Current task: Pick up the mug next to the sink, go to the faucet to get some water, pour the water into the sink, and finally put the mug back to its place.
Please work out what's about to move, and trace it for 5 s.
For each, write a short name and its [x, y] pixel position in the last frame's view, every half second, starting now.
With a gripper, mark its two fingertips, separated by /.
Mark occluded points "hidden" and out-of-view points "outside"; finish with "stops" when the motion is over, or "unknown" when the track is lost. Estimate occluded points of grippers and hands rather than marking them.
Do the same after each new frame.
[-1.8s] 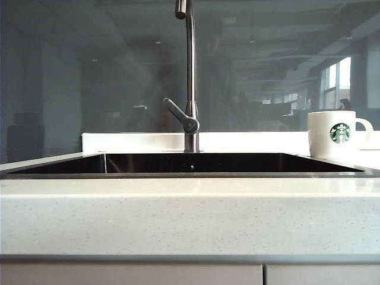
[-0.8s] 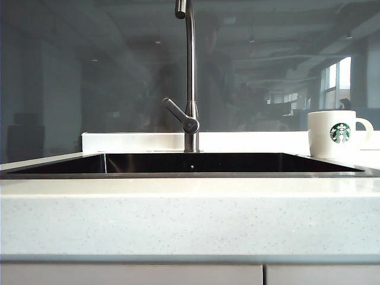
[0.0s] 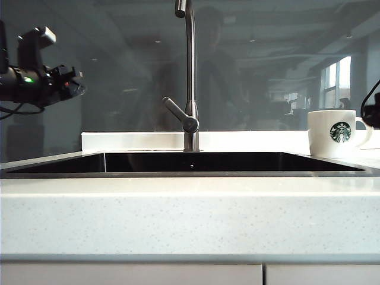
white Starbucks mug: [334, 134] [334, 134] [336, 134] [315, 107] [236, 65] [196, 48] [185, 43] [184, 37] stops
robot's left gripper: [81, 91]/[89, 89] [90, 101]/[97, 98] [93, 106]/[100, 104] [101, 104]/[107, 102] [141, 116]/[149, 110] [169, 119]/[178, 113] [177, 105]/[184, 97] [179, 102]/[181, 89] stops
robot's right gripper: [365, 120]/outside [361, 134]/[378, 133] [364, 132]/[370, 132] [362, 127]/[365, 127] [254, 87]/[255, 87] [209, 61]/[211, 61] [210, 52]/[212, 52] [210, 45]/[212, 46] stops

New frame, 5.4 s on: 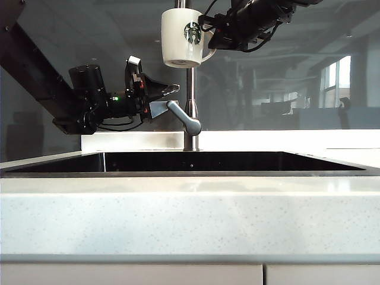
white Starbucks mug: [184, 38] [187, 40] [189, 41] [190, 43] [192, 46] [212, 64] [236, 76] [259, 83] [256, 71] [253, 56] [252, 46]
robot's left gripper: [180, 102]/[180, 87] [180, 103]/[185, 93] [168, 109]/[177, 101] [159, 103]/[174, 100] [154, 106]/[166, 100] [146, 83]/[147, 79] [145, 66]/[145, 65] [144, 52]/[144, 51] stops
robot's right gripper: [210, 45]/[212, 46] [211, 46]/[212, 46] [215, 47]/[217, 48] [215, 48]/[217, 48] [217, 51]/[219, 51] [239, 61]/[240, 61] [250, 58]/[252, 57] [263, 58]/[264, 57] [244, 50]/[244, 48] [238, 26]/[237, 24] [236, 13]/[235, 10]

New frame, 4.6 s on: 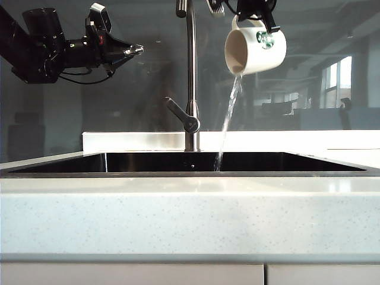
white Starbucks mug: [255, 49] [251, 44] [245, 46] [245, 51] [261, 60] [296, 95] [330, 114] [338, 117] [337, 126] [337, 131] [337, 133]
robot's right gripper: [238, 19]/[237, 17] [234, 12]/[233, 10] [230, 14]/[229, 11] [232, 22]/[233, 20] [274, 48]/[276, 47] [321, 104]/[323, 104] [362, 112]/[364, 112] [369, 116]/[372, 116] [368, 125]/[370, 125] [367, 131]/[370, 131] [366, 130]/[370, 130]

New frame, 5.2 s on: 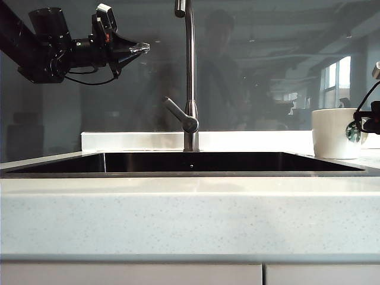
robot's left gripper: [149, 48]/[149, 47] [149, 48]/[149, 47] [137, 15]/[137, 13] outside outside outside outside outside outside outside outside
robot's right gripper: [364, 128]/[372, 128] [373, 127]/outside [377, 81]/[378, 81] [371, 34]/[371, 35] [371, 36]/[371, 36] stops

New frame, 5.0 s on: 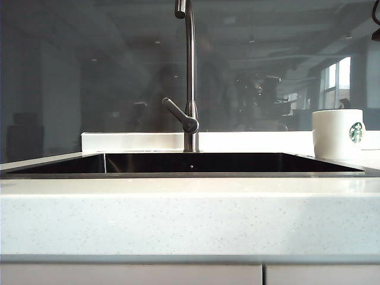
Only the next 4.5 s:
robot's right gripper: [372, 38]/[372, 38] [372, 38]/[372, 38] [372, 38]/[372, 38] [372, 38]/[372, 38] outside outside outside outside outside outside

